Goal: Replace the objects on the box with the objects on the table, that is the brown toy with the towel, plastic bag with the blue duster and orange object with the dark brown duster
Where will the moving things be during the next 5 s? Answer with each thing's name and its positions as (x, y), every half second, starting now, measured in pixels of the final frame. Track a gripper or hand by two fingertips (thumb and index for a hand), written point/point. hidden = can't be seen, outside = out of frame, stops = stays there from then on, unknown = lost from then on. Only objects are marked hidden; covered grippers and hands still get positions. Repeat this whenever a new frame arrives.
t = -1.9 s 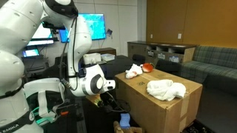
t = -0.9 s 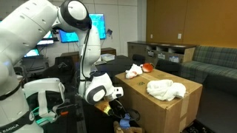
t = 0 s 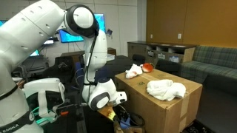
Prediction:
human hand: (22, 81)/(21, 84) (23, 84)/(22, 87) (21, 82)/(21, 85) (19, 79)/(20, 81) (18, 72)/(20, 74) (20, 66)/(23, 67) (20, 69)/(22, 70) outside outside outside outside
gripper: (125, 120)/(116, 115) (128, 120)/(118, 115) (127, 120)/(121, 117) (123, 119)/(121, 118) (116, 118)/(116, 118) (107, 105)/(107, 104) (115, 103)/(113, 102) (117, 112)/(112, 108) (107, 115)/(104, 110) (108, 112)/(107, 106) (109, 115)/(109, 109)

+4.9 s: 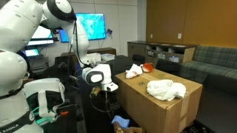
blue sponge duster: (121, 122) (121, 122) (121, 122) (121, 122) (122, 121) (123, 116) (121, 112) (118, 104) (119, 89) (125, 74) (132, 65)
gripper: (109, 114)/(109, 108) (110, 118)/(111, 110) (111, 121)/(113, 112) (115, 125)/(118, 116) (117, 125)/(119, 117) (119, 121)/(119, 117) (116, 117)/(116, 116) (114, 111)/(114, 110) (116, 96)/(116, 96) (124, 79)/(124, 79) (132, 71)/(131, 71)

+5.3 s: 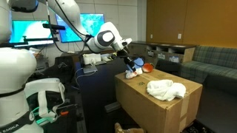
blue sponge duster: (135, 65) (141, 70) (147, 75) (146, 77) stops
white and red plastic bag: (134, 71) (133, 72) (133, 72) (132, 71) (132, 71) (132, 71) (132, 71) (132, 71) (132, 71) (132, 71) (127, 72)
human hand: (36, 53)/(40, 55) (36, 56)/(40, 57) (37, 53)/(41, 54) (32, 46)/(37, 47) (33, 47)/(38, 48) (34, 49)/(39, 50) (37, 51)/(42, 52) (38, 52)/(43, 53) (33, 51)/(37, 52) (27, 49)/(32, 50) outside
gripper: (135, 71)/(134, 70) (140, 76)/(140, 76) (146, 79)/(144, 79) (150, 73)/(144, 71) (146, 66)/(139, 65) (135, 67)/(127, 66) (135, 69)/(126, 68) (135, 71)/(126, 70) (135, 72)/(128, 72) (133, 73)/(131, 73) (128, 73)/(127, 73)

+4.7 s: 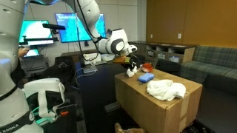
white and red plastic bag: (131, 71) (122, 73) (114, 82) (110, 92) (109, 101) (114, 106) (117, 113) stops
human hand: (25, 48)/(29, 50) outside (20, 65)/(23, 67) (23, 68)/(27, 70) (23, 71)/(28, 73) (23, 72)/(28, 73) (24, 70)/(29, 72) (26, 71)/(31, 72) (28, 72)/(34, 73) (30, 73)/(36, 74) (31, 75)/(37, 77)
gripper: (132, 73)/(131, 73) (123, 74)/(122, 74) (114, 84)/(113, 84) (110, 95)/(109, 95) (109, 103)/(108, 103) (116, 108)/(113, 106) (120, 107)/(114, 105) (114, 104)/(109, 100) (105, 101)/(100, 97) (100, 104)/(96, 99) (103, 105)/(99, 100)

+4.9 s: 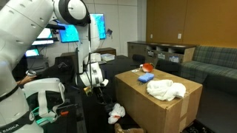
dark brown duster: (113, 107) (113, 107) (113, 107) (113, 107) (112, 107) (112, 107) (112, 107) (112, 106) (113, 105) (108, 97) (106, 86)
human hand: (31, 75)/(37, 76) (31, 76)/(36, 78) (31, 77)/(37, 78) (31, 77)/(36, 79) (32, 74)/(38, 75) (32, 75)/(38, 77) (32, 74)/(38, 76) (29, 72)/(34, 74) (23, 66)/(29, 68) (23, 55)/(26, 57) (24, 48)/(29, 49)
gripper: (103, 105)/(99, 99) (107, 108)/(103, 103) (111, 109)/(107, 104) (111, 111)/(107, 105) (109, 110)/(105, 104) (106, 107)/(104, 103) (106, 107)/(104, 103) (106, 107)/(104, 103) (108, 108)/(105, 104) (103, 101)/(100, 98) (101, 90)/(97, 88)

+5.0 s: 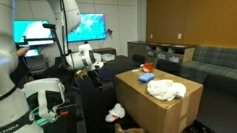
dark brown duster: (106, 86) (111, 72) (122, 64) (130, 62) (135, 68) (137, 71) stops
human hand: (24, 48)/(29, 49) (32, 46)/(37, 47) (39, 47)/(44, 48) (45, 50)/(50, 51) (46, 52)/(51, 54) (45, 51)/(50, 53) (45, 48)/(50, 49) (47, 48)/(53, 48) (51, 49)/(56, 49) (55, 51)/(60, 50) (57, 52)/(62, 52)
gripper: (101, 90)/(97, 88) (105, 76)/(102, 75) (119, 66)/(115, 66) (127, 66)/(123, 66) (130, 72)/(126, 71) (134, 73)/(130, 72) (135, 72)/(128, 71) (138, 67)/(131, 67) (143, 62)/(136, 63) (149, 63)/(141, 63) (153, 65)/(146, 65)

